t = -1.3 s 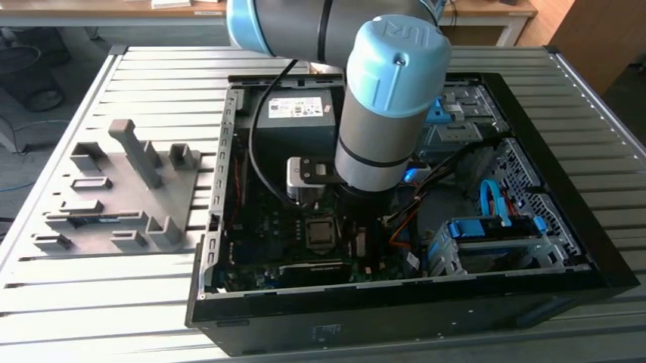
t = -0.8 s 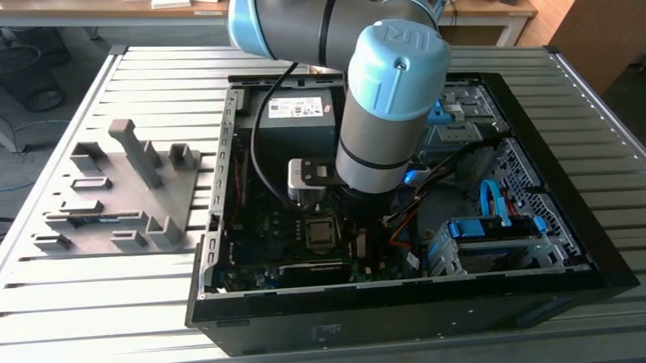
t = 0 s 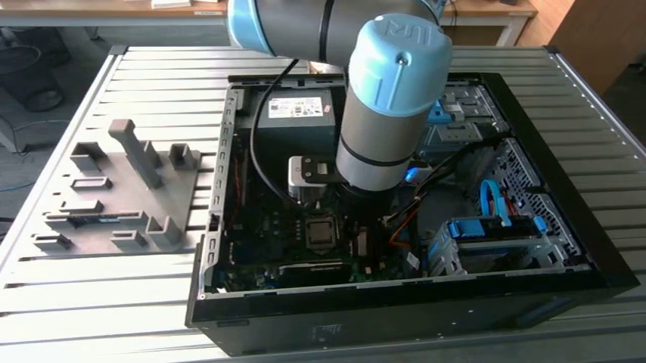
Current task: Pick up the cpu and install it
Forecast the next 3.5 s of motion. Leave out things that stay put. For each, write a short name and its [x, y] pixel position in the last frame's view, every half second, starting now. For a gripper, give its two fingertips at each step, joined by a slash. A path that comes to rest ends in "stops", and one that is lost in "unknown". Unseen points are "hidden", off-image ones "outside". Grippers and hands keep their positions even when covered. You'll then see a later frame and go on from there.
gripper: [350, 246]/[350, 246] [351, 241]/[351, 241] [351, 235]/[351, 236] [348, 230]/[348, 230] [338, 228]/[338, 228] [336, 227]/[336, 227] [336, 220]/[336, 220] [336, 219]/[336, 219]

